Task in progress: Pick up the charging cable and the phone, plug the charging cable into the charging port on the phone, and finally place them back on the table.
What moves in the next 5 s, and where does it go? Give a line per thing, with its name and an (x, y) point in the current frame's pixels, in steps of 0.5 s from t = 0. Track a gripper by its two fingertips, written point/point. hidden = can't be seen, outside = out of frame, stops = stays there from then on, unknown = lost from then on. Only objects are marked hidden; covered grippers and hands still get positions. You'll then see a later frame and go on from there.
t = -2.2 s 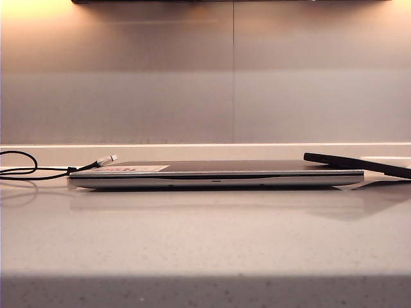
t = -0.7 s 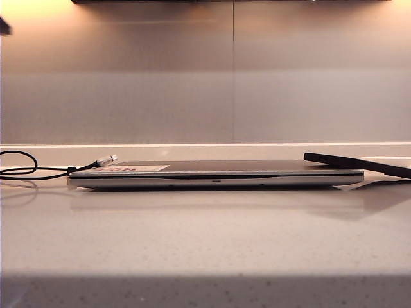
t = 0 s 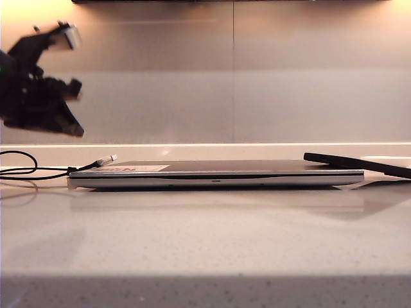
black charging cable: (46, 169) (46, 169) (46, 169) (46, 169) (42, 161) (34, 140) (36, 128) (46, 126) stops
robot's left gripper: (82, 134)/(84, 134) (72, 142)/(89, 154) (75, 159)/(91, 172) (86, 173)/(90, 176) (84, 169)/(85, 170) (68, 122)/(70, 122) (80, 106)/(82, 106) (102, 114)/(105, 114) stops
robot's right gripper: outside outside outside outside outside (370, 6)/(371, 6) (402, 64)/(403, 65) (393, 91)/outside (400, 91)/outside (382, 133)/outside (366, 142)/(404, 188)

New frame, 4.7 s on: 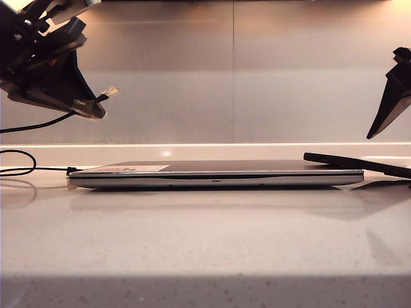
black charging cable: (46, 126) (47, 125) (47, 124) (47, 124) (47, 124) (45, 131) (45, 134) (44, 135) (44, 135) (44, 135) (55, 139)
black smartphone: (361, 165) (359, 164) (355, 160) (347, 154) (346, 141) (384, 121) (401, 112) hidden (410, 153) (410, 160) (396, 142)
robot's left gripper: (102, 114)/(104, 114) (104, 110)/(106, 110) (104, 110)/(106, 110) (104, 110)/(106, 110) (103, 111)/(106, 111) (98, 123)/(101, 122) (95, 129)/(97, 129) (95, 130)/(97, 130) (95, 130)/(97, 130) (95, 130)/(97, 130) (109, 131)/(111, 131)
robot's right gripper: (373, 140)/outside (359, 142)/(394, 189) (354, 141)/(384, 186) (367, 159)/(374, 169) (364, 140)/(367, 144) (396, 99)/(402, 101) outside outside outside outside outside

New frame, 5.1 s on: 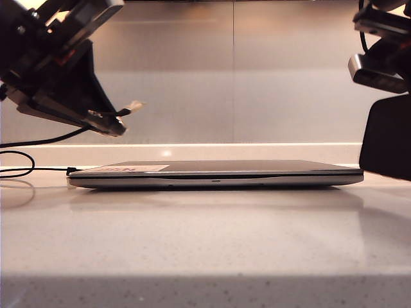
black charging cable: (57, 139) (78, 143) (85, 135) (85, 134) (85, 134) (85, 134) (85, 134) (85, 134) (85, 138) (97, 154) (143, 173)
black smartphone: (393, 138) (276, 91) (235, 85) (225, 81) (226, 84) (226, 83) (225, 81) (224, 81) (219, 85) (226, 95) (319, 104)
robot's left gripper: (123, 132)/(125, 131) (178, 130)/(181, 128) (198, 115)/(201, 111) (198, 114)/(201, 110) (198, 114)/(201, 110) (198, 114)/(201, 111) (198, 114)/(201, 110) (198, 114)/(201, 111) (197, 119)/(201, 115) (187, 121)/(214, 91) (173, 46)/(175, 43)
robot's right gripper: outside (260, 81)/(263, 84) (233, 80)/(234, 84) (218, 84)/(219, 88) (217, 87)/(219, 91) (218, 87)/(219, 92) (217, 85)/(218, 89) (214, 82)/(215, 87) (210, 88)/(211, 92) (224, 93)/(225, 97) (311, 101)/(314, 104)

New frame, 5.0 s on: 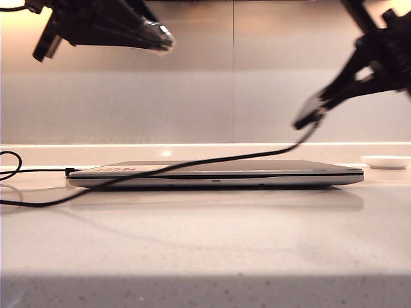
black charging cable: (145, 174) (184, 191) (191, 196) stops
black smartphone: (322, 105) (386, 113) (386, 140) (391, 160) (393, 169) (392, 175) stops
robot's left gripper: (171, 46)/(173, 43) (134, 71)/(135, 69) (133, 72)/(134, 70) (133, 72)/(134, 70) (133, 72)/(134, 70) (132, 72)/(134, 70) (121, 49)/(123, 48) (113, 92)/(115, 91) (113, 88)/(115, 87) (58, 31)/(60, 30) outside
robot's right gripper: (316, 101)/(319, 104) (390, 112)/(393, 115) (383, 144)/(387, 146) (387, 162)/(405, 172) (396, 153)/outside outside outside outside outside stops

